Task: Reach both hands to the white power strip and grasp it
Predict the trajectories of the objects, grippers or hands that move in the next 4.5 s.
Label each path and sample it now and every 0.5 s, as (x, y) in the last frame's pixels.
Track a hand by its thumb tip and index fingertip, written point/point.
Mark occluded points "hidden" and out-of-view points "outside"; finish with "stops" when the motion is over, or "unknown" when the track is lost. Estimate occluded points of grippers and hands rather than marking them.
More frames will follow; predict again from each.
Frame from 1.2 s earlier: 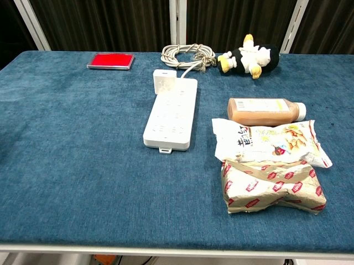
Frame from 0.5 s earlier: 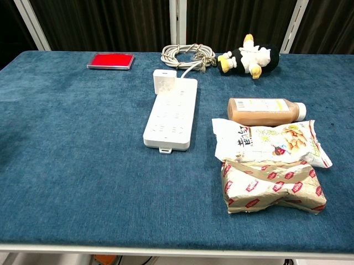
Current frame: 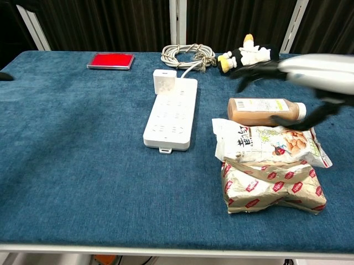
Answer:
white charger plug: (165, 82) (165, 82) (165, 82) (165, 82) (164, 82) (163, 82) (161, 82) (160, 81) (159, 76) (136, 69)
left robot hand: (13, 79)/(38, 10) (102, 79)/(134, 31) (145, 89)/(175, 56) (159, 98)/(187, 69) (166, 94)/(182, 79) (168, 92)/(177, 83) (168, 91)/(174, 85) (167, 88)/(173, 82) (167, 83)/(173, 76) (144, 75)/(149, 68)
right robot hand: (271, 117)/(238, 92) (203, 134)/(169, 105) (193, 139)/(163, 117) (191, 139)/(163, 119) (190, 140)/(162, 120) (189, 140)/(161, 121) (188, 140)/(161, 122) (188, 140)/(161, 124) (189, 142)/(162, 125) (195, 129)/(167, 110)

